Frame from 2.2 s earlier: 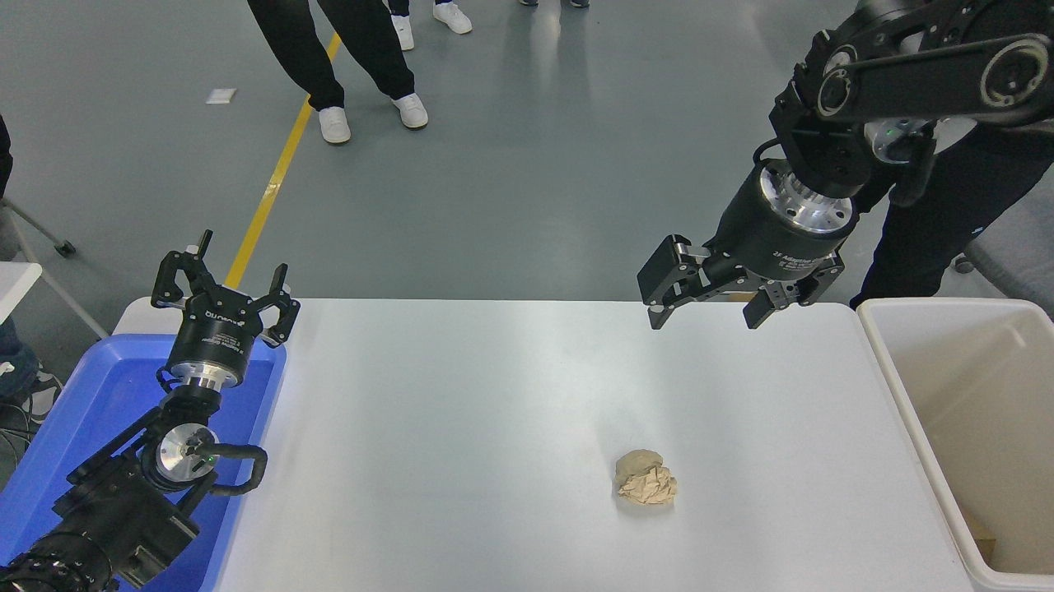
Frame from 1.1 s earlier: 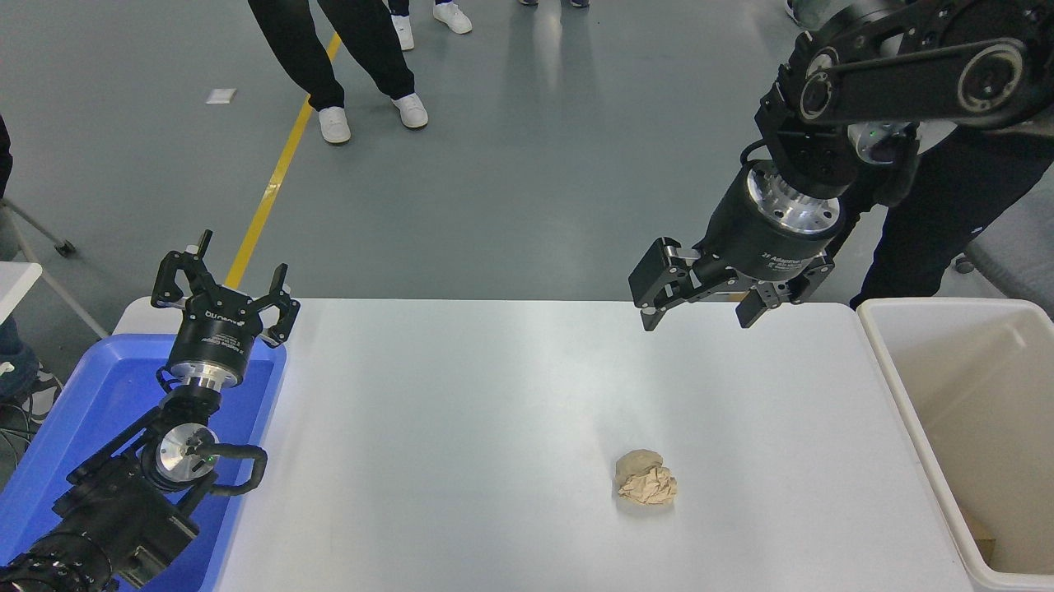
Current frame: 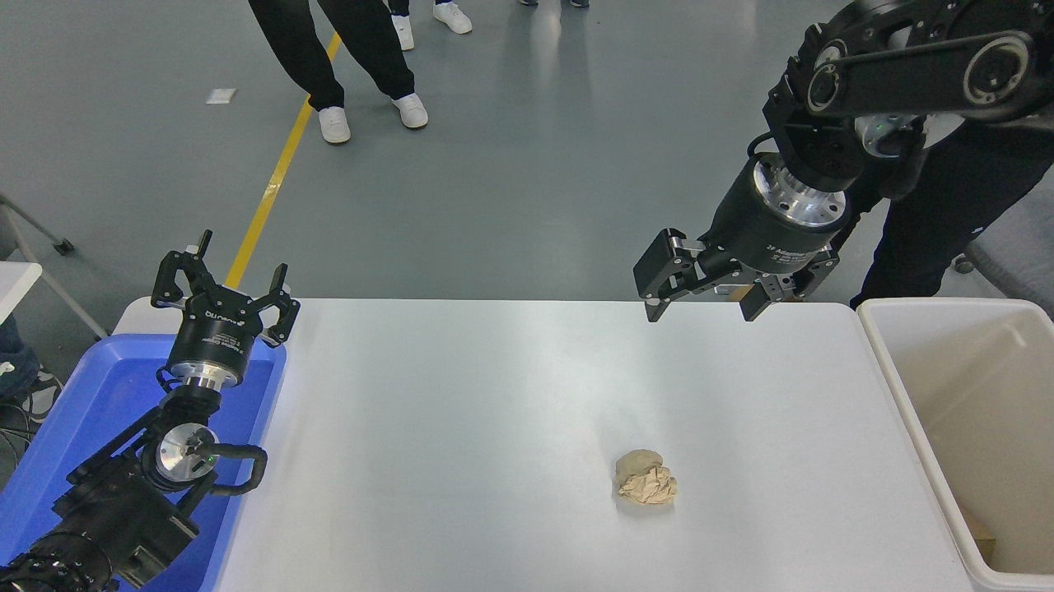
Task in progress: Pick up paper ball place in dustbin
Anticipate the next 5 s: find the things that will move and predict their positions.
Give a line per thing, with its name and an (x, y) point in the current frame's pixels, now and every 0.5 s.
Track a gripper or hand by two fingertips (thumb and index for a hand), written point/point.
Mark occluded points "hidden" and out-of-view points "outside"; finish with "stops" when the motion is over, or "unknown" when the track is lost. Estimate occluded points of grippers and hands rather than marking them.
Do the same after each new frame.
crumpled brown paper ball: (646, 479) (646, 479) (646, 479) (646, 479) (646, 479) (646, 479) (651, 481) (657, 485) (667, 475) (665, 379) (685, 290)
human hand on the left: outside outside outside outside outside (28, 166)/(26, 191) (32, 147)/(28, 167) (36, 123)/(30, 138) outside outside outside
robot's right gripper: (656, 309)/(743, 310) (655, 344)/(739, 344) (640, 380)/(715, 380) (643, 416)/(711, 421) (624, 441)/(689, 453) (623, 448)/(686, 465) (630, 457)/(692, 474) (657, 468)/(659, 469) (662, 455)/(662, 455) (654, 365)/(654, 365) (674, 259)/(674, 259)

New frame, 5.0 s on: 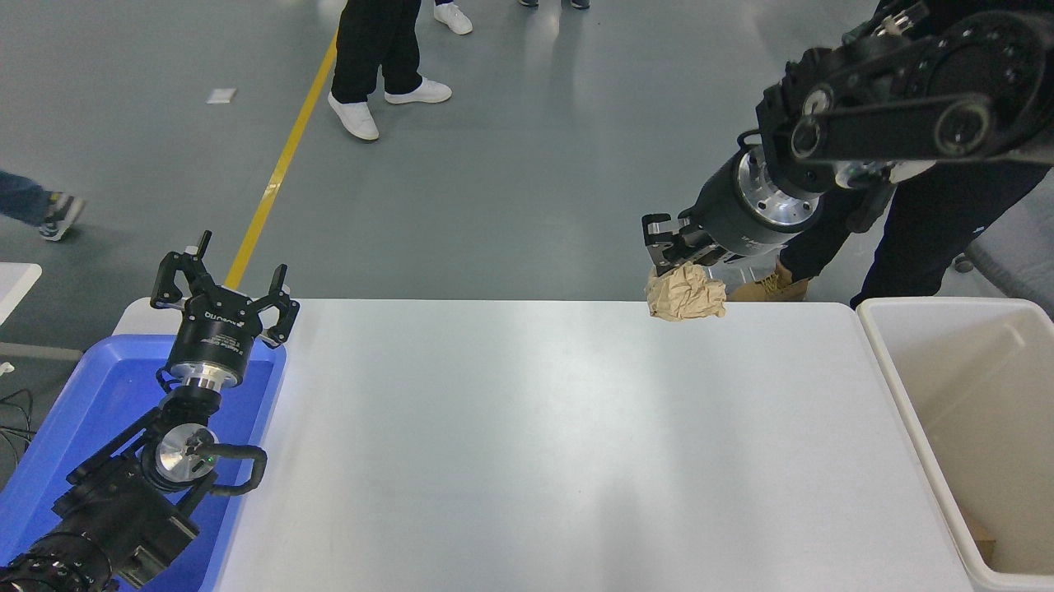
crumpled brown paper ball: (685, 291) (701, 257) (792, 239) (915, 244) (1021, 310) (1044, 381) (1019, 442) (983, 469) hidden hidden hidden
human hand on the right: outside outside outside outside outside (934, 78)/(921, 97) (899, 122)/(877, 134) (911, 135)/(886, 150) (873, 129)/(851, 139) (850, 146)/(830, 158) (803, 153)/(786, 163)
robot's right gripper: (673, 261)/(673, 261) (686, 225)/(686, 225) (776, 206)/(776, 206) (925, 211)/(925, 211) (1037, 285)/(1037, 285) outside (1034, 385)/outside (1027, 385)/outside (960, 303)/(1027, 342) (806, 194)/(871, 219) (710, 217)/(784, 225)

